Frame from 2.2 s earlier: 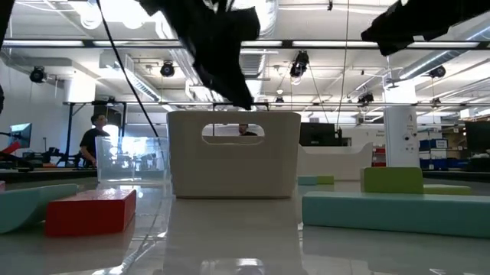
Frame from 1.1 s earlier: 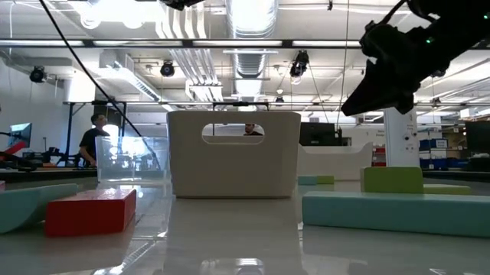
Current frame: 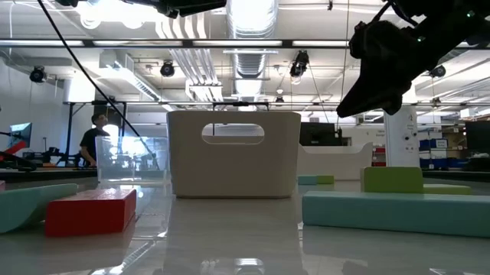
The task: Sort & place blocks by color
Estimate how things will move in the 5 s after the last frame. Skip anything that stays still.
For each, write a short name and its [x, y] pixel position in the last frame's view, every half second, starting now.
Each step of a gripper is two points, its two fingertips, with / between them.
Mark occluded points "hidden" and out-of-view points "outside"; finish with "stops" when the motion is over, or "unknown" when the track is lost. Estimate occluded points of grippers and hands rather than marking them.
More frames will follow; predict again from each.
flat green block: [427, 192] [427, 192] [427, 192] [427, 192] [427, 192] [427, 188] [425, 167] [389, 103] [335, 64] [277, 67] [248, 99]
robot's left gripper: [223, 3]/outside [223, 3]/outside [223, 4]/outside [223, 4]/outside [223, 4]/outside [223, 5]/[223, 0] [219, 2]/outside [203, 3]/outside [182, 2]/outside stops
robot's right gripper: [337, 110]/[338, 112] [341, 98]/[340, 100] [371, 110]/[366, 113] [413, 145]/[384, 146] [435, 205]/[397, 197] [424, 211]/[403, 206] [426, 188]/[408, 186] [389, 108]/[381, 111] [333, 64]/[331, 69] [282, 75]/[281, 79] [247, 101]/[247, 103]

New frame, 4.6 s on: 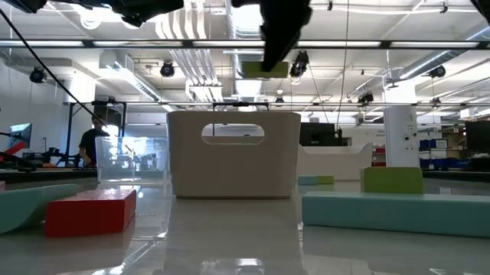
flat green block: [265, 70] [244, 106] hidden hidden hidden hidden hidden hidden hidden hidden hidden
flat red block: [2, 186] [2, 186] [2, 186] [2, 186] [2, 186] [2, 186] [2, 186] [2, 186] [2, 186] [2, 186] [27, 186]
robot's left gripper: [182, 3]/outside [182, 4]/outside [182, 3]/outside [182, 3]/outside [182, 3]/outside [188, 7]/outside [210, 15]/outside [155, 93]/[147, 82] [14, 134]/[10, 133] outside [27, 174]/[27, 174]
robot's right gripper: [268, 75]/[268, 78] [249, 110]/[249, 111] [241, 143]/[241, 143] [241, 165]/[240, 164] [248, 144]/[245, 144] [274, 92]/[272, 94] [314, 36]/[312, 39] [331, 29]/[329, 31] [332, 35]/[330, 37] stops

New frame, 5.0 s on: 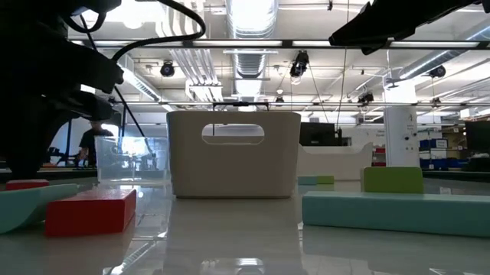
flat red block: [27, 186] [27, 186] [42, 186] [70, 170] [203, 2] hidden hidden hidden hidden [249, 1] [271, 16]
robot's left gripper: [27, 174]/[27, 174] [43, 173]/[3, 175] [70, 184]/[22, 193] [84, 167]/[65, 172] outside outside outside outside outside outside outside
robot's right gripper: [333, 37]/[331, 39] [331, 33]/[329, 35] [331, 33]/[329, 35] [331, 34]/[329, 36] outside outside outside outside outside outside outside

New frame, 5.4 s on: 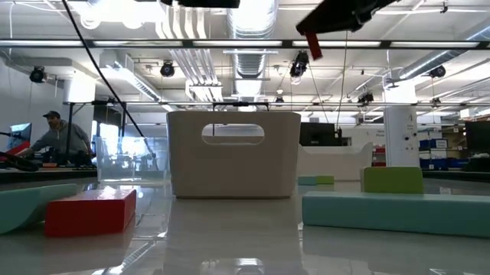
flat red block: [313, 44] [329, 86] hidden hidden hidden hidden hidden hidden hidden hidden hidden
small teal block: [308, 180] [308, 180] [308, 180] [308, 180] [308, 180] [308, 180] [308, 180] [308, 180] [308, 180] [309, 180] [329, 182]
robot's left gripper: [226, 2]/[237, 4] outside outside/[210, 0] outside/[209, 4] stops
robot's right gripper: [300, 29]/[302, 31] [320, 78]/[321, 77] [328, 130]/[328, 128] [332, 158]/[331, 155] [328, 145]/[329, 142] [318, 101]/[320, 105] [315, 103]/[314, 106] [313, 135]/[314, 135] [305, 162]/[305, 162] [313, 174]/[313, 174] [325, 149]/[325, 149]

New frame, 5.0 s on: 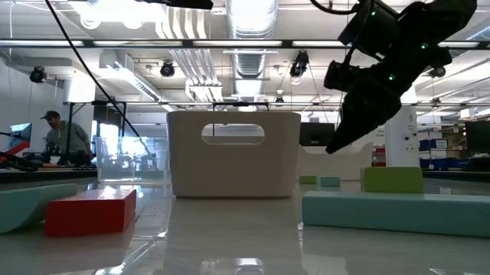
small teal block: [329, 182] [329, 182] [329, 182] [327, 182] [323, 128] [341, 47] [338, 38] [339, 29] [342, 28] [342, 32] [256, 77]
robot's left gripper: [194, 2]/[209, 5] [194, 2]/[209, 5] [195, 2]/[209, 5] [195, 1]/[210, 4] outside outside outside/[325, 1] [326, 23]/[335, 24] [332, 24]/[333, 24] [330, 30]/[332, 30] [250, 70]/[250, 72]
robot's right gripper: [325, 149]/[325, 149] [330, 158]/[329, 155] [325, 183]/[323, 177] [323, 183]/[322, 180] [319, 123]/[318, 128] [339, 36]/[332, 53] [336, 29]/[328, 47] [338, 18]/[329, 36] [341, 16]/[332, 35] [348, 6]/[326, 50] [362, 9]/[344, 47]

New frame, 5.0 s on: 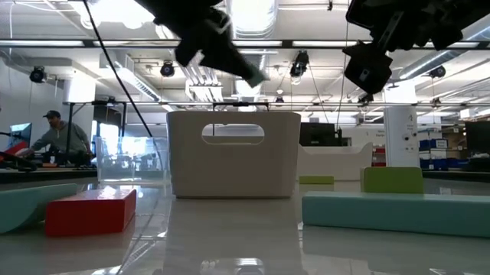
small teal block: [256, 77] [171, 117] [149, 145] [149, 149] [139, 170] stops
robot's left gripper: [250, 70]/[250, 72] [169, 107]/[169, 108] [146, 138]/[148, 139] [146, 138]/[149, 141] [149, 131]/[152, 133] [114, 111]/[112, 106] [15, 119]/outside outside outside outside outside
robot's right gripper: [362, 9]/[344, 47] [366, 10]/[346, 44] [365, 19]/[346, 52] [367, 23]/[348, 55] [363, 35]/[345, 64] [354, 35]/[336, 60] stops

